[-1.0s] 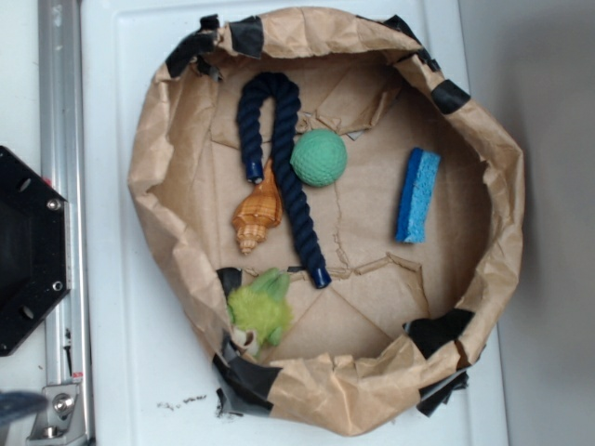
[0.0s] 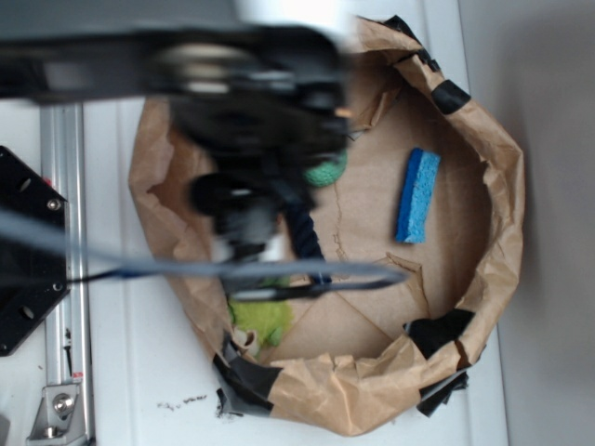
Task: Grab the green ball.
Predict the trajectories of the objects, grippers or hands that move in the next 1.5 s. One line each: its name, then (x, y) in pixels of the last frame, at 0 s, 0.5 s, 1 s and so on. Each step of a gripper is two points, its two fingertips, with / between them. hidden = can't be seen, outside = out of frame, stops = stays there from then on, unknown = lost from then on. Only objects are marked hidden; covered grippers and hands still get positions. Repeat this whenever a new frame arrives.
green ball: (319, 158) hidden (329, 144) (322, 167)
black robot gripper: (210, 170)/(297, 174) (269, 165)/(351, 172) (291, 149)/(356, 157) (292, 164)/(352, 173)

